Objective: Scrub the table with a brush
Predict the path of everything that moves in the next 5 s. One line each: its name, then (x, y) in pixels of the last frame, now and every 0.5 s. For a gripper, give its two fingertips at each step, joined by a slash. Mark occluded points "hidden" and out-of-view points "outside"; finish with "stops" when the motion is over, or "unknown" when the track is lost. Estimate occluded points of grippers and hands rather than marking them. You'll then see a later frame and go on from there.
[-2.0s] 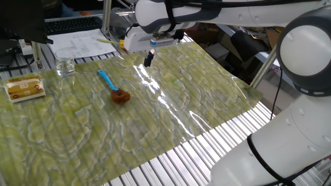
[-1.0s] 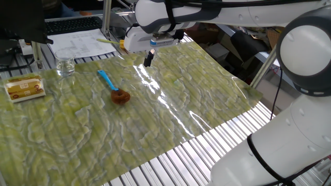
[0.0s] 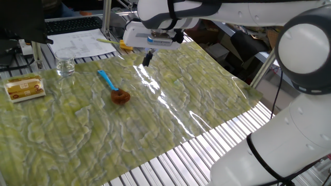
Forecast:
robot gripper: (144, 65)/(147, 66) (142, 64)/(145, 64) (141, 63)/(144, 64) (140, 63)/(143, 63) (138, 61)/(141, 62) stops

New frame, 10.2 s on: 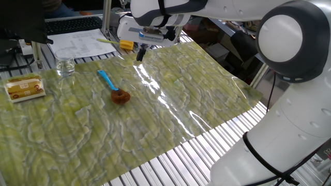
robot gripper: (137, 60)/(140, 61) (137, 60)/(140, 61) (134, 63)/(137, 63) (129, 66)/(132, 66) (127, 68)/(130, 68) (125, 69)/(129, 70) (124, 71)/(129, 71) (122, 73)/(128, 73) (118, 72)/(131, 74) (114, 72)/(135, 75) (113, 73)/(135, 76)

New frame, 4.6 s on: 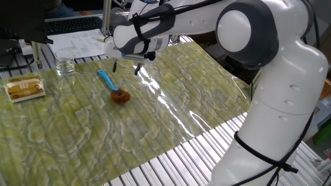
robot gripper: (114, 72)/(136, 75) (113, 73)/(134, 76) (108, 76)/(130, 79) (105, 76)/(127, 79) (104, 76)/(125, 80) (103, 77)/(124, 80) (103, 77)/(125, 80) (104, 77)/(125, 80) (103, 78)/(124, 80) (102, 80)/(123, 82) (103, 81)/(121, 82)

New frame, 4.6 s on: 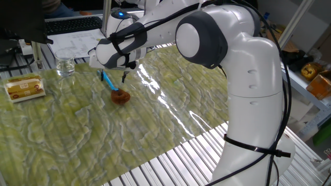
brown scrub brush with blue handle: (115, 89) (114, 90) (113, 90) (112, 90) (111, 91) (110, 91) (110, 91) (112, 82) (117, 80) (122, 78) (124, 78)
robot gripper: (102, 80)/(123, 82) (103, 81)/(120, 82) (103, 81)/(118, 83) (104, 82)/(116, 83) (105, 82)/(113, 83) (106, 83)/(111, 84) (106, 83)/(111, 84) (108, 72)/(113, 73) (112, 70)/(117, 71) (116, 68)/(121, 68) (118, 68)/(123, 68)

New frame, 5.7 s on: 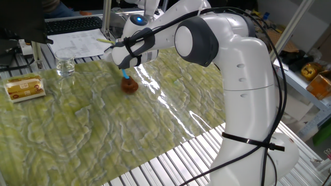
brown scrub brush with blue handle: (127, 79) (131, 78) (131, 78) (137, 76) (143, 74) (141, 78) (134, 81) (126, 84) (121, 86) (118, 84) (121, 86)
robot gripper: (121, 70)/(125, 69) (123, 68)/(128, 68) (123, 68)/(128, 68) (128, 67)/(133, 66) (134, 66)/(139, 65) (134, 70)/(139, 70) (128, 73)/(133, 72) (122, 74)/(126, 74) (117, 75)/(122, 76) stops

